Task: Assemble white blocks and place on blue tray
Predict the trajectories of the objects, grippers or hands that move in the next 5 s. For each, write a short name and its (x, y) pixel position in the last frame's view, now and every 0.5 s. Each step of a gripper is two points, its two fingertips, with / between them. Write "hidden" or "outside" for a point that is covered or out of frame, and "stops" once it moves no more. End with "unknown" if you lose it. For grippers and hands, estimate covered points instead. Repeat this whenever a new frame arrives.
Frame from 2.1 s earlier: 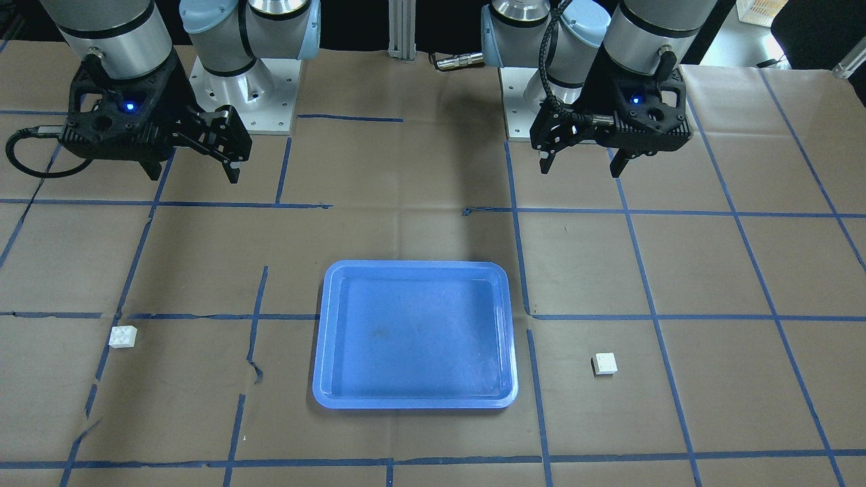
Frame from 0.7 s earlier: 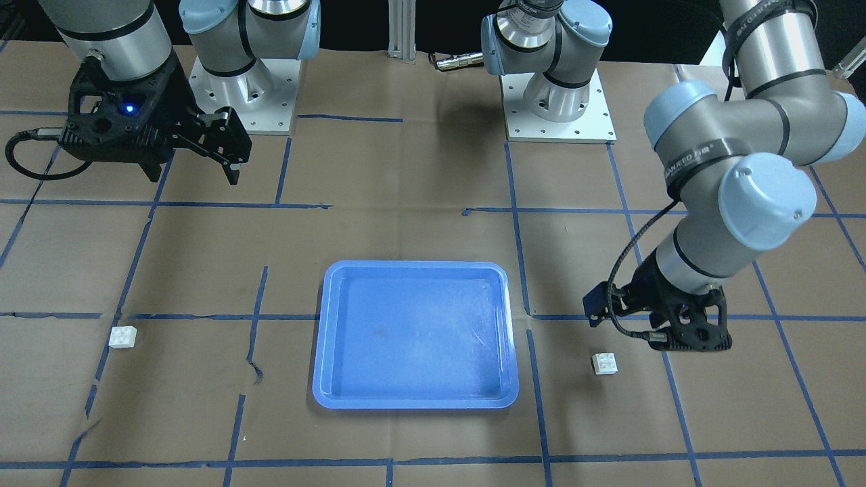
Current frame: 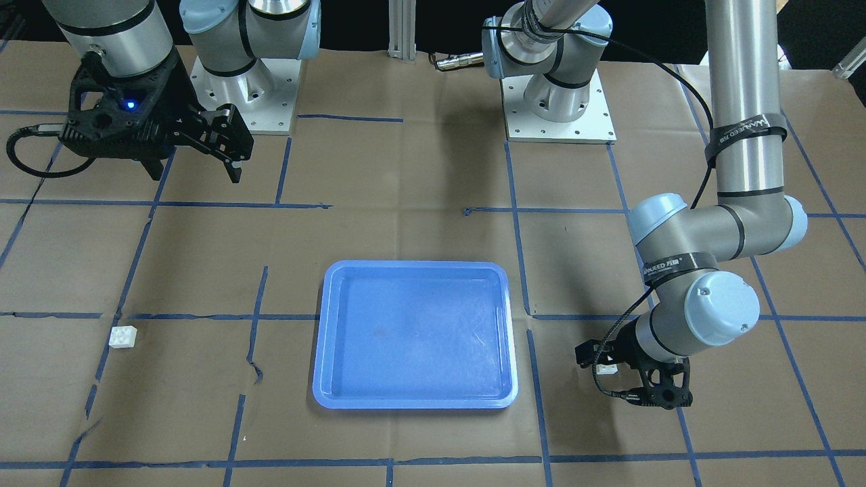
small white block: (604, 364) (604, 364) (604, 364) hidden (440, 327) (419, 322) stops
robot's left gripper: (629, 364)/(584, 363) (617, 364)/(587, 363) (598, 363)/(580, 358) (503, 348)/(487, 335) (447, 337)/(439, 320) (421, 332)/(420, 314) (419, 332)/(418, 307) (426, 334)/(422, 287) (469, 289)/(455, 237) (530, 230)/(491, 185) (592, 187)/(537, 153)
robot's right gripper: (235, 178)/(164, 176) (234, 164)/(162, 162) (224, 158)/(149, 178) (153, 168)/(93, 214) (74, 205)/(40, 265) (61, 256)/(36, 314) (84, 296)/(68, 350) (111, 305)/(101, 356) (124, 306)/(116, 354) (129, 314)/(123, 349) (120, 329)/(116, 347)

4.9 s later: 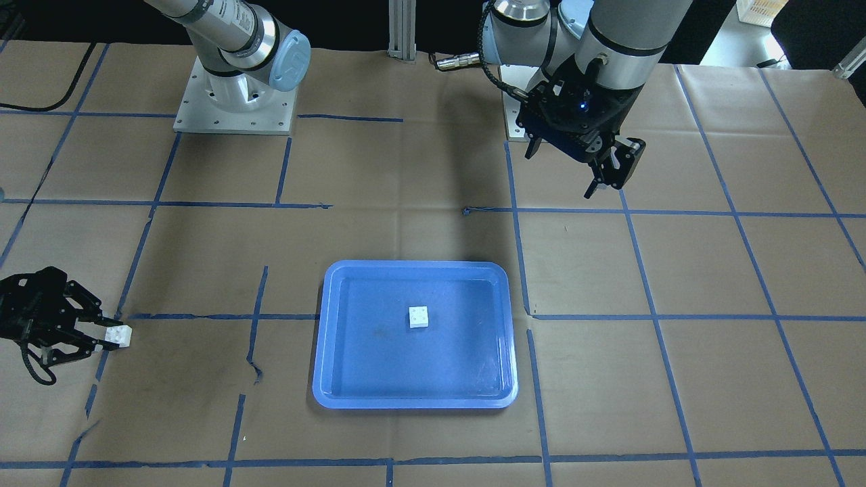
small white block: (118, 335) (123, 332) (151, 328) (248, 327) (329, 335) (379, 335) (389, 325) (399, 316) stops
robot's left gripper: (585, 193)/(532, 157) (606, 157)/(543, 136) (607, 149)/(543, 138) (609, 149)/(544, 140) (626, 147)/(560, 140) (638, 144)/(570, 138) stops
robot's right gripper: (122, 328)/(118, 346) (105, 327)/(99, 347) (154, 318)/(149, 339) (257, 316)/(252, 338) (346, 330)/(343, 351) (387, 323)/(385, 341) (395, 313)/(393, 330) (402, 306)/(401, 323) stops

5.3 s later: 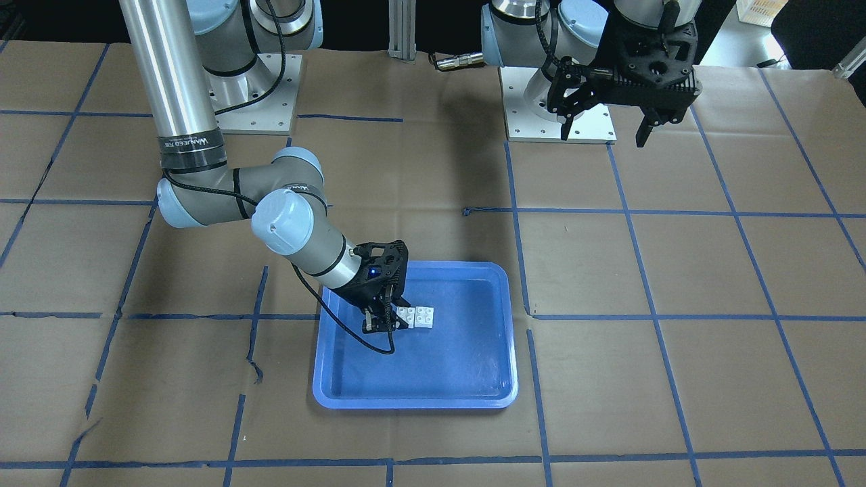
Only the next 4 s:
robot's right gripper: (408, 309)/(406, 325) (408, 309)/(406, 325) (409, 306)/(406, 327) (408, 304)/(404, 332) (370, 300)/(351, 347) (313, 279)/(271, 319) (262, 235)/(200, 253) (234, 169)/(163, 170) (238, 148)/(168, 146)

